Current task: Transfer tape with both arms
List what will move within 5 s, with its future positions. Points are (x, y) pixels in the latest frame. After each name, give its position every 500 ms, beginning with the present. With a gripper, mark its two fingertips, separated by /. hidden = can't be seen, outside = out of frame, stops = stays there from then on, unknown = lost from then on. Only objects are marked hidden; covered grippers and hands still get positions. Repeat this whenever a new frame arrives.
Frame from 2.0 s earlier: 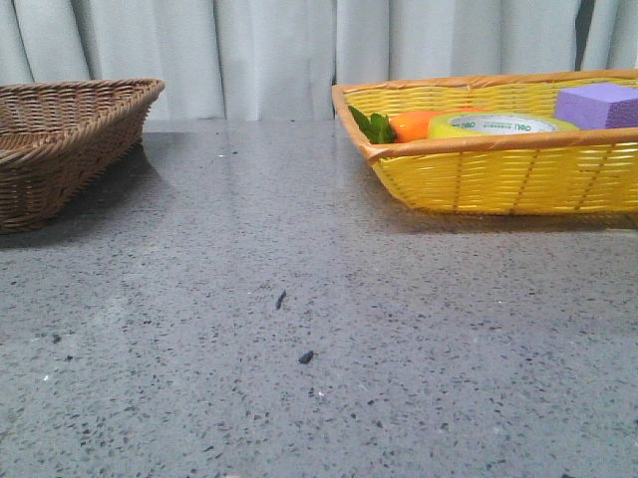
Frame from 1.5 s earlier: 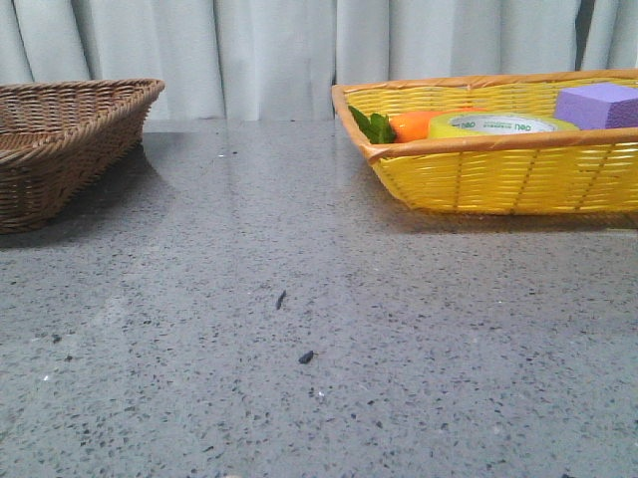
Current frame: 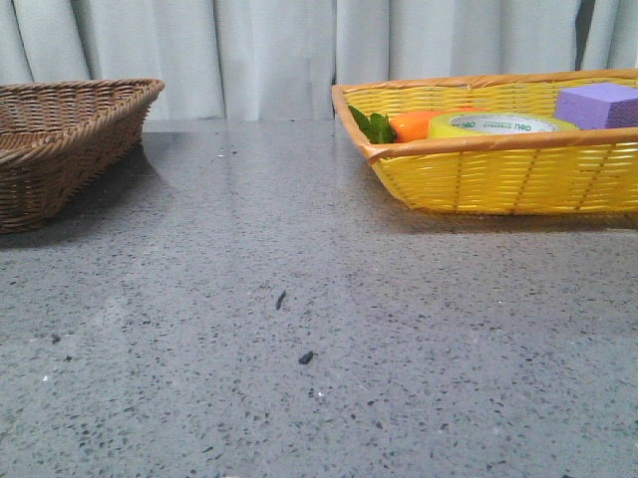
yellow tape roll: (503, 154) (503, 154) (503, 154) (503, 154) (503, 154) (503, 154) (503, 154) (506, 154) (522, 153) (519, 111) (372, 2)
right gripper: outside outside outside outside outside outside (484, 52)/(566, 55) (432, 149)/(501, 145) (451, 164)/(473, 159) (447, 117)/(470, 112) outside

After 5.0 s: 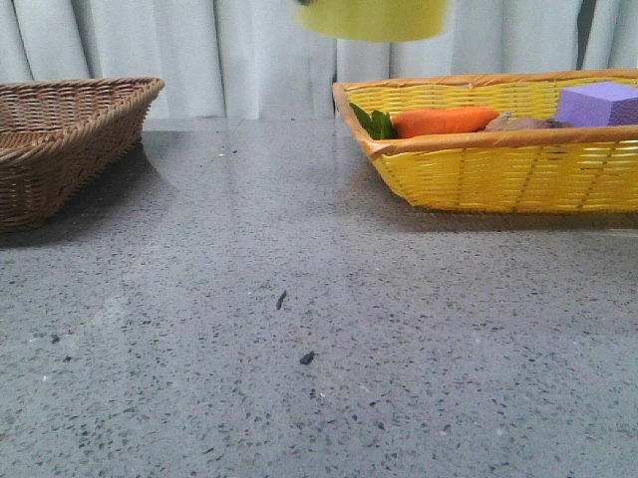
yellow tape roll: (372, 2) (235, 94) (230, 158) (216, 183) stops
left gripper: outside outside outside outside outside outside outside outside (220, 145)/(275, 157) (233, 182)/(281, 193) (252, 195)/(278, 203)
right gripper: outside (161, 118)/(183, 107) (162, 189)/(186, 174) (147, 179)/(202, 160) outside outside outside outside outside outside outside

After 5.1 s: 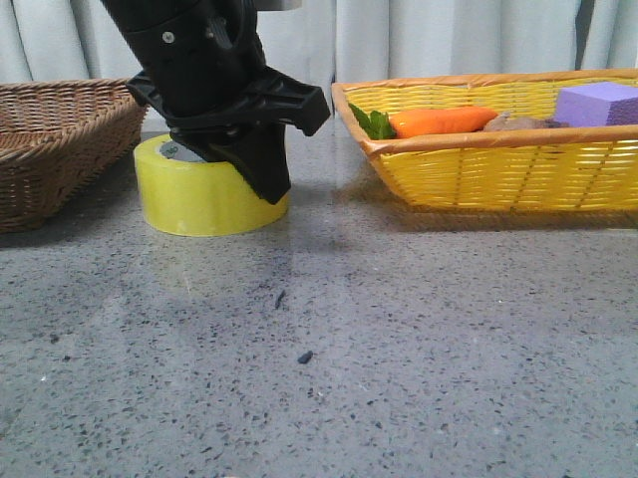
yellow tape roll: (211, 182) (212, 99) (75, 16) (10, 22) (0, 109) (0, 143) stops
left gripper: (255, 195)/(277, 202) (257, 110)/(278, 116) outside (0, 40)/(10, 46) (15, 114)/(35, 120) (15, 142)/(48, 149) (2, 140)/(54, 147) outside outside outside outside

